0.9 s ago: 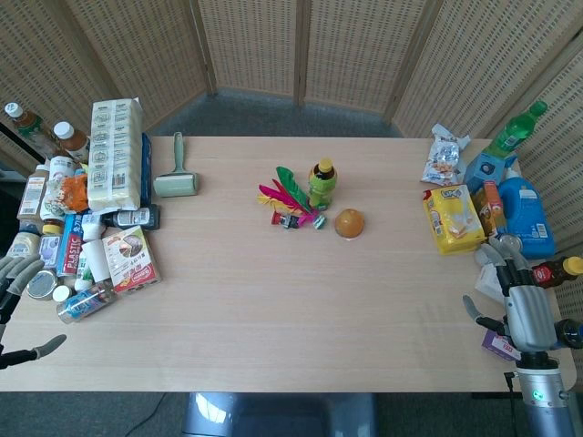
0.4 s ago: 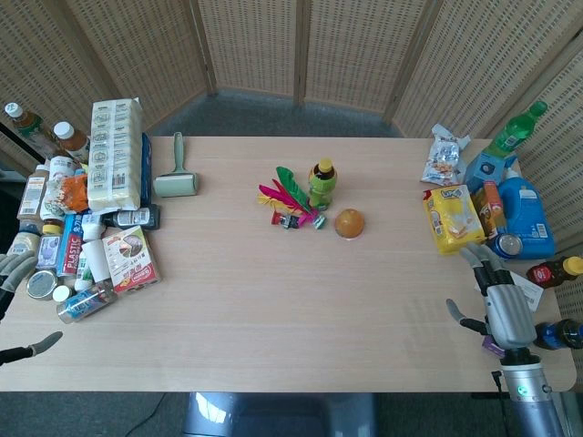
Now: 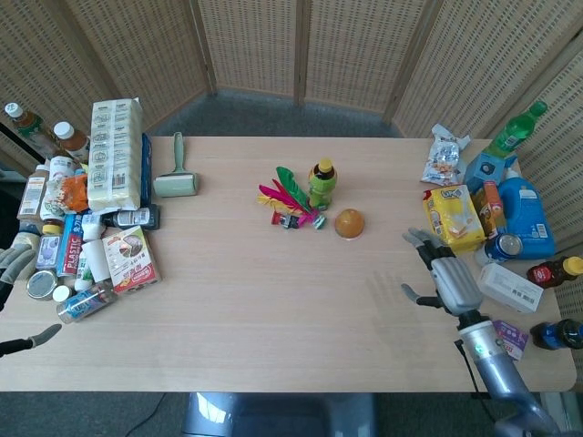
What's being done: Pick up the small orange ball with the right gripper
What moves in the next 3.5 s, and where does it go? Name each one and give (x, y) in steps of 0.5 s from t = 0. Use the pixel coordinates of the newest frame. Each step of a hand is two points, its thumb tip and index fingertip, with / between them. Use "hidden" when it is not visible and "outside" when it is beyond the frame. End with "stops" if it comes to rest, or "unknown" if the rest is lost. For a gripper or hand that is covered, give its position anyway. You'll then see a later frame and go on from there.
small orange ball: (349, 223) (349, 223) (349, 223) (349, 223) (349, 223) (353, 219) (367, 210) (383, 210)
left robot hand: (60, 325)/(34, 252) (51, 312)/(21, 240) (43, 308)/(10, 238) (43, 309)/(11, 238) (44, 309)/(12, 239) (47, 310)/(16, 240) (53, 315)/(25, 243) (56, 320)/(28, 247)
right robot hand: (403, 285)/(404, 236) (353, 248)/(347, 204) (338, 240)/(332, 200) (346, 239)/(341, 200) (349, 239)/(343, 200) (352, 233)/(350, 204) (368, 226)/(363, 194) (383, 229)/(373, 192)

